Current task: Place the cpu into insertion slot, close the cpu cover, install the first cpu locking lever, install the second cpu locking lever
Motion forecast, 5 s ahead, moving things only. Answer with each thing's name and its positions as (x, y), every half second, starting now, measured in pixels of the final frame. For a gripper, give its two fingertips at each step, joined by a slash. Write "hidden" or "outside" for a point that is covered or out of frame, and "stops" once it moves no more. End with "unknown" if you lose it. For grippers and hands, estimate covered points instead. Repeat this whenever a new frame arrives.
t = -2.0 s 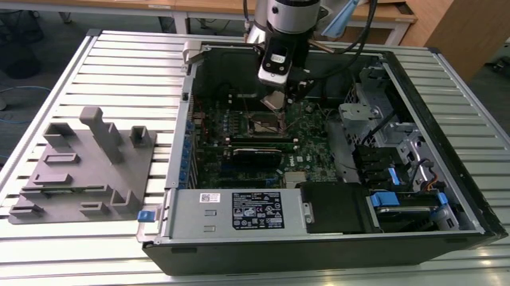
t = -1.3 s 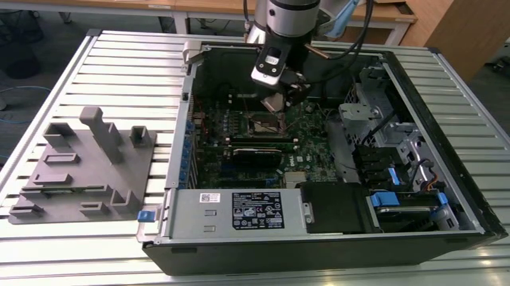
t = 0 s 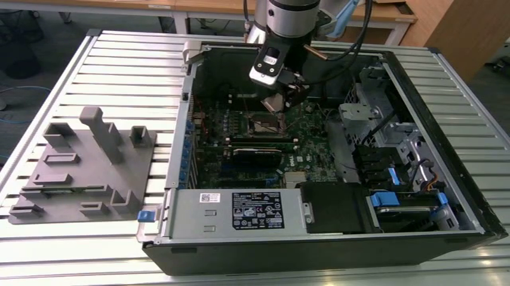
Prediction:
gripper: (284, 117)/(273, 104) (284, 118)/(274, 104) (284, 119)/(275, 105) (283, 120)/(276, 106) (282, 122)/(277, 107) (282, 123)/(278, 108) (281, 124)/(278, 109) (281, 124)/(278, 109) (279, 125)/(276, 110) stops

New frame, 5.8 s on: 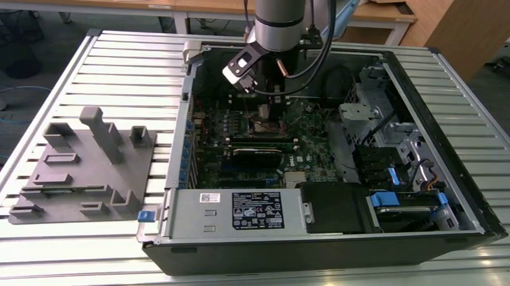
square silver CPU: (269, 110) (268, 114) (267, 116) (267, 118) stops
gripper: (273, 127)/(272, 112) (272, 129)/(271, 114) (271, 131)/(270, 116) (270, 133)/(269, 118) stops

